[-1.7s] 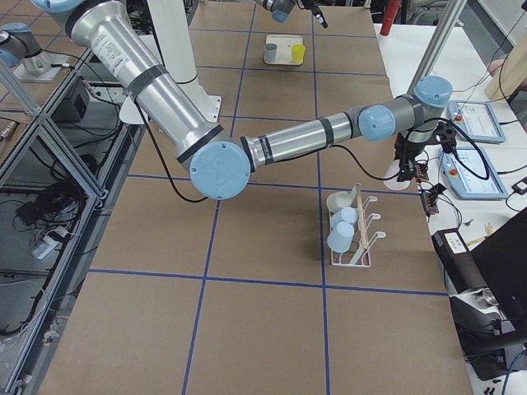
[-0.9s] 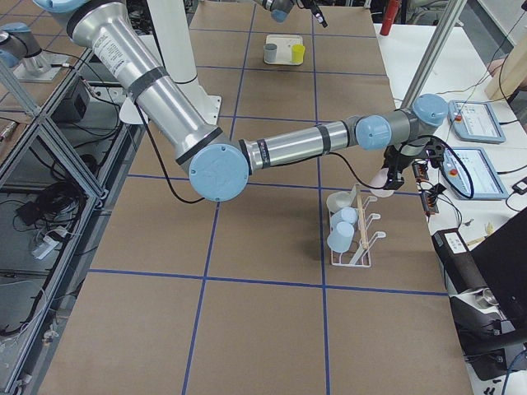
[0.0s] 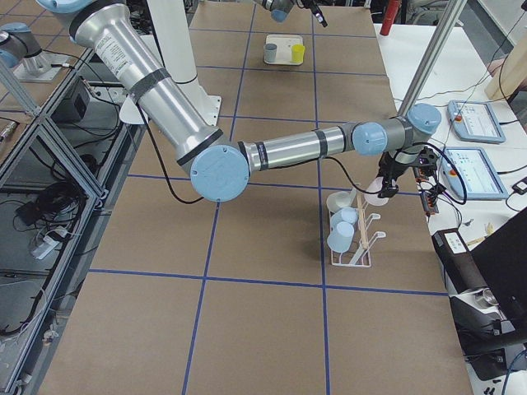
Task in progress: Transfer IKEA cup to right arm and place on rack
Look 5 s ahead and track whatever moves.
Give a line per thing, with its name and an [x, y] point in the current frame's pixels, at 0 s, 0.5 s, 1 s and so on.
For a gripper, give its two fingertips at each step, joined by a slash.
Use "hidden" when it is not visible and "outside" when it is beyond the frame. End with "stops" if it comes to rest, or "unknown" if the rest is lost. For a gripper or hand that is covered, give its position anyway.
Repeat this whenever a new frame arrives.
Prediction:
pink cup: [377, 192] [375, 197] [373, 202] [371, 207] stops
robot's left gripper: [326, 25]/[322, 21] [325, 24]/[321, 20] [324, 25]/[320, 21] [323, 24]/[318, 26] [316, 23]/[310, 30] [302, 27]/[296, 33] [289, 25]/[284, 31] [275, 39]/[271, 43] [271, 40]/[269, 45] [271, 41]/[269, 47] [270, 46]/[270, 47]
robot's right gripper: [377, 181]/[380, 196] [370, 188]/[372, 203] [368, 189]/[370, 208] [365, 175]/[368, 197] [348, 160]/[349, 183] [339, 154]/[339, 176] [335, 152]/[335, 174] stops

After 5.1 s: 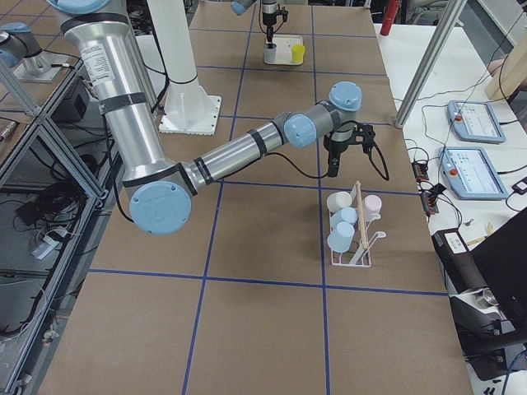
grey cup: [270, 53] [277, 51] [283, 50] [289, 48] [291, 42] [292, 37] [288, 33] [282, 29] [276, 25] [273, 26] [272, 27]
robot's left gripper: [270, 46]/[270, 47] [274, 35]/[274, 35] [284, 37]/[284, 37] [288, 46]/[288, 46] [290, 46]/[290, 45] [291, 42]/[291, 41] [289, 38]/[289, 38] [280, 35]/[280, 35] [271, 32]/[272, 31] stops
robot's right gripper: [331, 154]/[331, 175] [331, 153]/[330, 175] [325, 143]/[326, 165] [312, 114]/[310, 136] [303, 83]/[298, 106] [294, 63]/[288, 86] [288, 46]/[282, 69] [286, 29]/[278, 52] [284, 25]/[275, 47] [281, 23]/[271, 45] [279, 23]/[270, 44]

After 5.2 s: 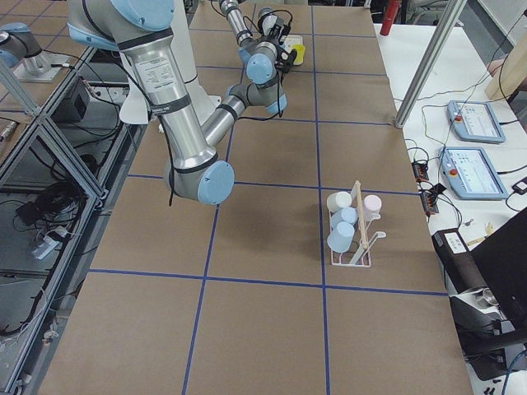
grey cup: [271, 27] [270, 28] [270, 28] [273, 34] [282, 48] [290, 62] [310, 83] [343, 113] [376, 142] [399, 177] [392, 189]
robot's left gripper: [268, 35]/[269, 35] [268, 37]/[269, 37] [268, 38]/[268, 37] [265, 43]/[273, 28] [270, 46]/[277, 26] [290, 42]/[295, 22] [300, 46]/[302, 28] [300, 50]/[302, 33] stops
robot's right gripper: [279, 23]/[269, 44] [279, 23]/[269, 43] [277, 25]/[270, 40] [277, 26]/[271, 41] [282, 27]/[275, 42] [298, 49]/[294, 66] [313, 72]/[312, 89] [340, 100]/[342, 116] [375, 131]/[378, 146] [399, 167]/[404, 184] [395, 187]/[401, 204]

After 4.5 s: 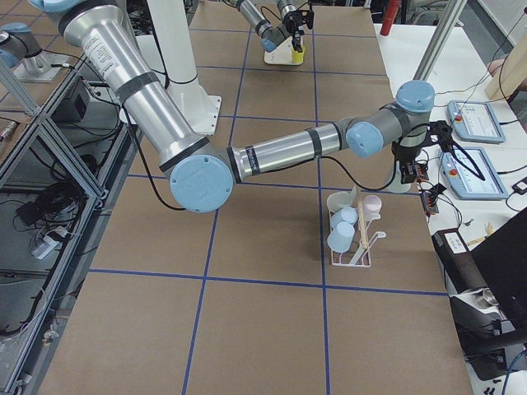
grey cup: [399, 177] [393, 189] [386, 201] [382, 207] [381, 210] [379, 213] [377, 214] [376, 215] stops
robot's right gripper: [399, 166]/[404, 184] [395, 187]/[401, 204] [390, 190]/[396, 207] [387, 196]/[393, 213] [384, 200]/[390, 217] [382, 201]/[388, 218] [380, 202]/[385, 219] [377, 205]/[382, 221] [374, 204]/[380, 221] [374, 203]/[379, 219] [374, 200]/[381, 221]

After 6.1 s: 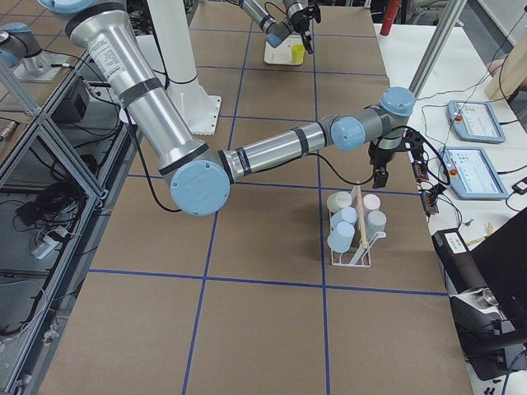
robot's left gripper: [311, 52]/[310, 40] [325, 44]/[321, 40] [328, 33]/[323, 36] [320, 33]/[316, 38] [314, 32]/[310, 38] [308, 36]/[305, 42] [304, 39]/[301, 46] [302, 42]/[299, 48] [300, 42]/[297, 48] [299, 46]/[298, 48] [299, 39]/[299, 39]
robot's right gripper: [372, 165]/[375, 187] [353, 151]/[354, 172] [348, 151]/[348, 172] [346, 151]/[346, 172] [344, 152]/[344, 173] [342, 153]/[342, 174] stops

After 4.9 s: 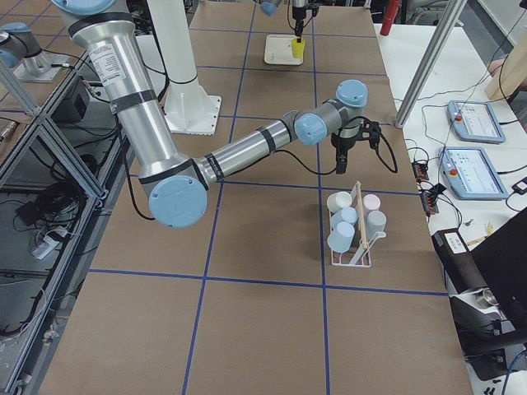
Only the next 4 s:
yellow cup: [298, 48] [300, 50] [302, 53] [299, 48] [295, 40] [290, 35] [283, 33] [278, 35] [273, 37]
robot's left gripper: [299, 41]/[299, 41] [301, 29]/[301, 29] [302, 39]/[303, 39] [298, 57]/[298, 56] [295, 48]/[295, 47] [287, 40]/[287, 39] [280, 40]/[281, 39] [276, 41]/[276, 40] [269, 45]/[270, 44]
robot's right gripper: [338, 152]/[339, 173] [336, 149]/[336, 169] [327, 129]/[324, 149] [324, 102]/[317, 123] [311, 69]/[302, 91] [296, 46]/[288, 69] [282, 34]/[274, 55] [277, 31]/[269, 52] [276, 31]/[269, 51]

